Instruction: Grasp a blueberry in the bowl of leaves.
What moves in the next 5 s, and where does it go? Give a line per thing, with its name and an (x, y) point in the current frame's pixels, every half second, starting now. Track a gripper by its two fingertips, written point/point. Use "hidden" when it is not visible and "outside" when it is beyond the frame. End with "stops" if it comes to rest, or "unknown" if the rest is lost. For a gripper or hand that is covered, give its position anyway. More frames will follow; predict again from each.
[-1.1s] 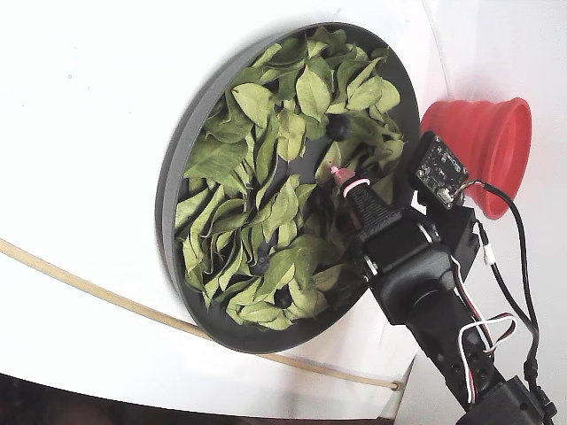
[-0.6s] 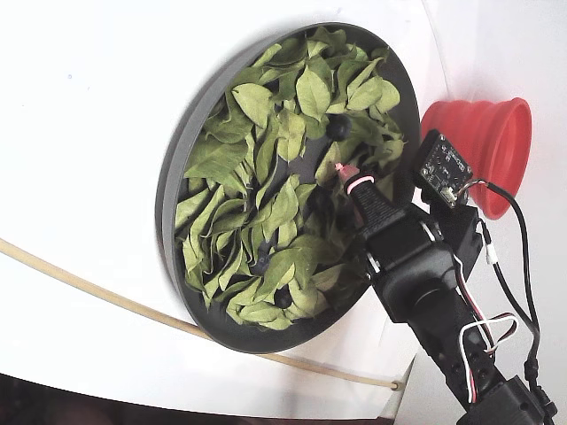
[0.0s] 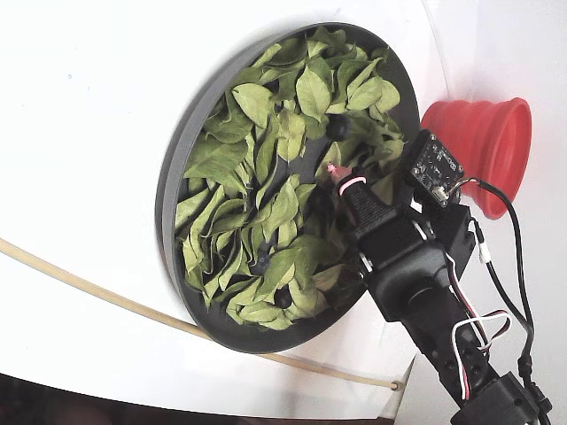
gripper: (351, 192)/(346, 181) (348, 187)/(342, 176) (342, 191)/(336, 179) (334, 197)/(327, 185) (329, 198)/(322, 186) (323, 202)/(316, 191) (320, 203)/(315, 195) (319, 204)/(316, 200) (319, 205)/(317, 203) (327, 202)/(325, 199) (344, 197)/(343, 196)

